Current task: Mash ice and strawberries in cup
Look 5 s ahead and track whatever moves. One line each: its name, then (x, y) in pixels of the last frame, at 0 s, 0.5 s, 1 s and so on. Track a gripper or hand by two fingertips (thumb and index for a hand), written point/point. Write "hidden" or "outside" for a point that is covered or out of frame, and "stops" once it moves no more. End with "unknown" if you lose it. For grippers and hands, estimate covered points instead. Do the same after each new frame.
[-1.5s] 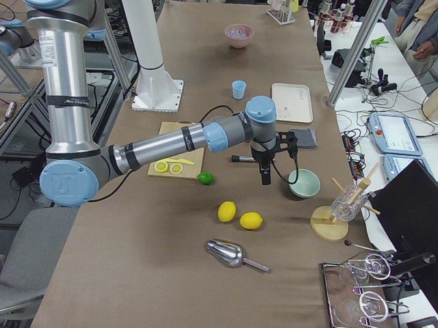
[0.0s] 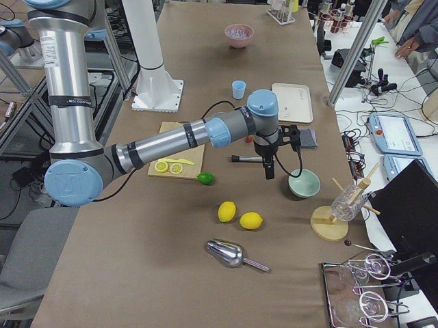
hand on the right: (401, 47)/(396, 55) (403, 48)/(398, 56) (405, 49)/(400, 57) (407, 50)/(402, 57) (409, 52)/(403, 59) (410, 53)/(404, 61) (408, 51)/(402, 59) (404, 48)/(399, 56) (401, 45)/(396, 53) stops
robot's left gripper: outside outside outside outside outside/(262, 1) (258, 10)/(253, 14) (249, 23)/(243, 27) (245, 29)/(237, 33) (244, 33)/(236, 36) stops

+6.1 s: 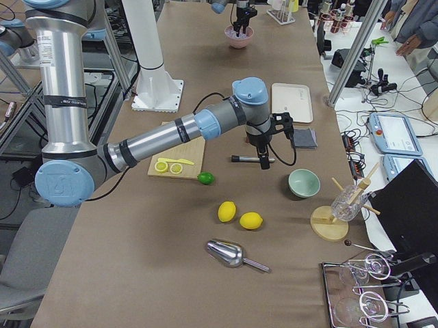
clear ice cube: (239, 36) (239, 36) (240, 35) (243, 34) (247, 34) (252, 37) (257, 40) (257, 48) (246, 67) hidden hidden
hand on the right: (401, 46)/(396, 54) (401, 46)/(396, 54) (402, 46)/(396, 54) (402, 46)/(396, 54) (402, 47)/(397, 54) (404, 49)/(398, 56) (406, 51)/(400, 58) (407, 52)/(401, 60) (407, 54)/(401, 62) (409, 56)/(403, 63) (411, 58)/(404, 65)
robot's left gripper: (243, 35)/(237, 38) (242, 36)/(236, 39) (240, 38)/(237, 39) (242, 36)/(240, 37) (249, 29)/(247, 30) (260, 26)/(259, 27) (263, 32)/(261, 32) (257, 50)/(255, 50) (244, 70)/(242, 70) (239, 80)/(238, 81) (239, 82)/(236, 82)

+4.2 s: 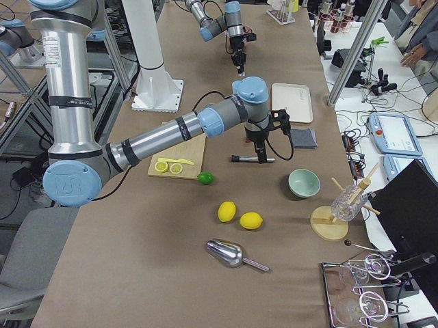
hand on the left: outside (398, 25)/(391, 29) (394, 23)/(389, 26) (389, 19)/(384, 23) (385, 18)/(381, 22) (385, 20)/(379, 24) (386, 22)/(378, 27) (388, 27)/(381, 32) (388, 26)/(381, 31) (388, 24)/(382, 29) (387, 20)/(382, 26)
hand on the right: (407, 55)/(401, 62) (410, 57)/(403, 64) outside outside outside outside (412, 46)/(408, 52) (418, 52)/(414, 59) (406, 23)/(401, 28) (400, 14)/(395, 18) (405, 36)/(400, 42)
robot's left gripper: (241, 74)/(240, 75) (239, 82)/(237, 82) (240, 79)/(235, 81) (252, 65)/(245, 67) (265, 45)/(257, 48) (266, 32)/(258, 35) (257, 27)/(248, 29) (247, 25)/(237, 28) (242, 29)/(233, 31) (241, 36)/(232, 37) (243, 38)/(234, 40)
robot's right gripper: (258, 143)/(262, 162) (256, 145)/(261, 164) (255, 146)/(259, 166) (254, 146)/(258, 166) (251, 144)/(254, 164) (249, 143)/(253, 163) (247, 143)/(251, 163) (245, 144)/(248, 164) (246, 143)/(250, 163) (244, 146)/(247, 166) (242, 149)/(245, 169)

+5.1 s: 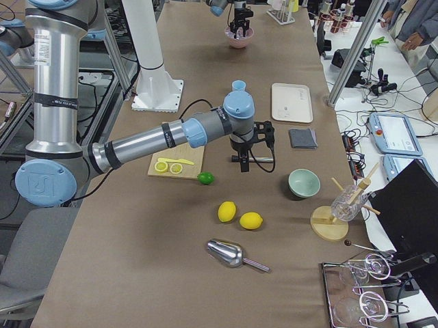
clear ice cube: (237, 36) (237, 36) (237, 36) (237, 36) (237, 36) (237, 36) (237, 36) (237, 35) (240, 33) (244, 32) (252, 32)
hand on the left: (387, 19)/(382, 25) (389, 23)/(384, 28) (390, 25)/(386, 30) (391, 25)/(386, 30) (391, 25)/(387, 30) (391, 25)/(386, 30) (391, 25)/(386, 29) (390, 25)/(386, 30) (391, 25)/(386, 30) (392, 27)/(388, 32) (396, 31)/(392, 36)
hand on the right: (407, 42)/(402, 49) (414, 48)/(410, 55) (417, 50)/(413, 58) (417, 51)/(412, 58) (417, 52)/(412, 59) (417, 51)/(412, 59) (416, 51)/(411, 59) (417, 45)/(412, 53) (421, 27)/(416, 33) (424, 15)/(419, 21) outside
robot's left gripper: (243, 38)/(235, 40) (242, 38)/(234, 40) (242, 37)/(233, 39) (242, 36)/(232, 38) (241, 36)/(231, 38) (240, 37)/(231, 38) (240, 37)/(231, 39) (237, 39)/(233, 39) (238, 36)/(235, 36) (244, 32)/(241, 32) (254, 31)/(251, 31)

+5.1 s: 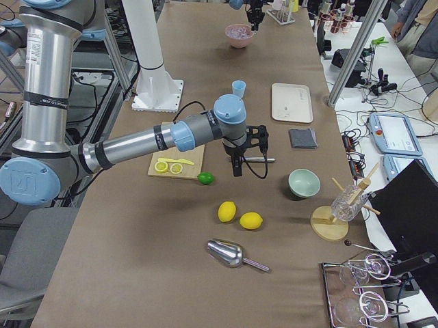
clear ice cube: (255, 31) (251, 44) (248, 56) (244, 66) (241, 73) (240, 77) (239, 82) hidden hidden hidden hidden
hand on the left: (397, 33)/(393, 38) outside outside outside outside outside (420, 8)/(415, 12) (420, 15)/(415, 20) (420, 21)/(415, 26) (420, 14)/(415, 17) (419, 8)/(415, 11)
hand on the right: outside outside outside (413, 28)/(409, 34) (419, 11)/(414, 17) (420, 15)/(416, 21) (421, 19)/(417, 25) (423, 20)/(419, 26) (425, 19)/(420, 26) (425, 12)/(421, 17) (425, 7)/(420, 12)
robot's left gripper: (255, 33)/(252, 33) (254, 41)/(251, 41) (249, 57)/(246, 57) (245, 66)/(242, 66) (239, 76)/(236, 76) (239, 81)/(236, 82) (240, 82)/(237, 83) (248, 73)/(240, 75) (258, 54)/(248, 55) (259, 39)/(249, 40) (257, 30)/(246, 31)

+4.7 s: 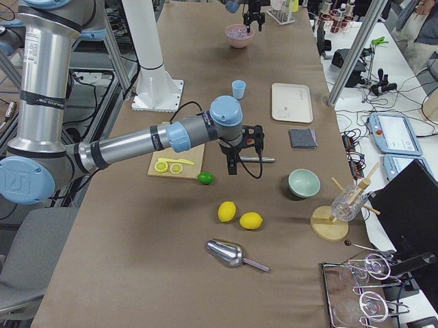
clear ice cube: (238, 36) (238, 36) (238, 36) (238, 36) (238, 36) (238, 36) (238, 36) (242, 35) (248, 33) (253, 32) (253, 43)
hand on the left: (420, 10)/(415, 14) (418, 6)/(414, 9) (417, 3)/(413, 5) (420, 8)/(416, 12) (421, 13)/(418, 18) (421, 16)/(417, 22) (421, 19)/(417, 26) (419, 19)/(415, 26) (417, 17)/(412, 23) (415, 15)/(410, 21) (413, 15)/(409, 21)
hand on the right: (426, 8)/(421, 13) (424, 6)/(419, 11) (422, 5)/(418, 9) (424, 16)/(420, 21) (424, 25)/(420, 31) (421, 30)/(417, 37) (419, 36)/(415, 42) (415, 37)/(411, 43) (412, 35)/(407, 41) (408, 33)/(404, 40) (407, 32)/(402, 39)
robot's left gripper: (258, 33)/(248, 34) (257, 29)/(246, 31) (253, 30)/(244, 32) (248, 32)/(240, 33) (244, 36)/(236, 37) (242, 39)/(234, 40) (240, 41)/(234, 42) (238, 40)/(234, 40) (243, 35)/(239, 35) (255, 34)/(251, 34) (260, 40)/(256, 40)
robot's right gripper: (233, 149)/(234, 171) (232, 151)/(232, 173) (230, 153)/(230, 175) (230, 153)/(230, 175) (228, 155)/(228, 177) stops

